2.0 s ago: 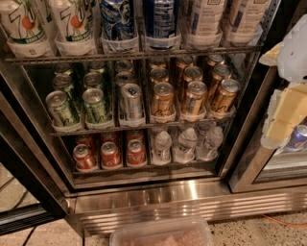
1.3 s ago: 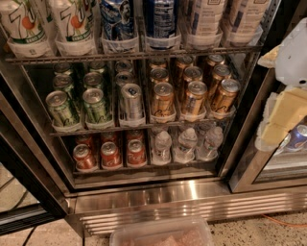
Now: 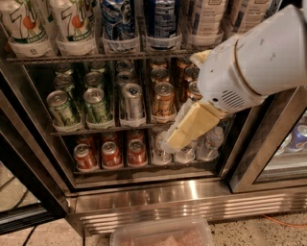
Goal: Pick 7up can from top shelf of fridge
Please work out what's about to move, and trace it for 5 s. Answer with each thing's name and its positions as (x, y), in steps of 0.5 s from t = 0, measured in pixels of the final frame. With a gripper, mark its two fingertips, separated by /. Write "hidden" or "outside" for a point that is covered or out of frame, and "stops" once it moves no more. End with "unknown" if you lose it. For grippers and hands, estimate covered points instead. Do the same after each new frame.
robot gripper with yellow fingers: (164, 149)/(190, 59) (140, 158)/(175, 63) (113, 147)/(161, 56) (85, 126)/(147, 41) (58, 105)/(134, 27) (46, 97)/(127, 22) (20, 70)/(94, 11) (18, 58)/(73, 18) (41, 52)/(58, 38) (39, 61)/(80, 36) (32, 69)/(97, 32)

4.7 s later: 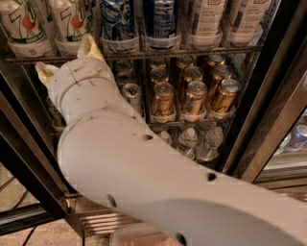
robot gripper with yellow fingers: (38, 64)/(87, 35) (29, 72)/(102, 30) (31, 67)/(105, 25) (37, 57)/(103, 22) (41, 51)/(98, 20) (40, 46)/(95, 18) (39, 42)/(92, 17) (39, 36)/(91, 13) (43, 28)/(93, 7) (45, 22)/(95, 2) (43, 23)/(94, 3)

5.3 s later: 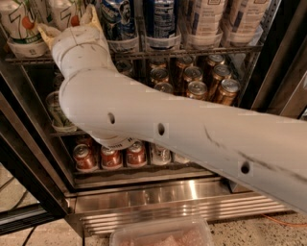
white 7up can: (70, 19) (68, 18) (66, 18) (65, 17) (64, 16) (58, 8) (50, 6) (58, 32) (66, 59) (106, 84) (128, 83)
robot gripper with yellow fingers: (39, 25)/(91, 5) (39, 23)/(90, 5) (39, 24)/(88, 6) (41, 24)/(85, 7) (43, 23)/(85, 7) (36, 16)/(81, 2) (24, 15)/(76, 0) (31, 42)/(82, 25) (37, 68)/(88, 50) (80, 88)/(122, 72) (104, 88)/(144, 69)

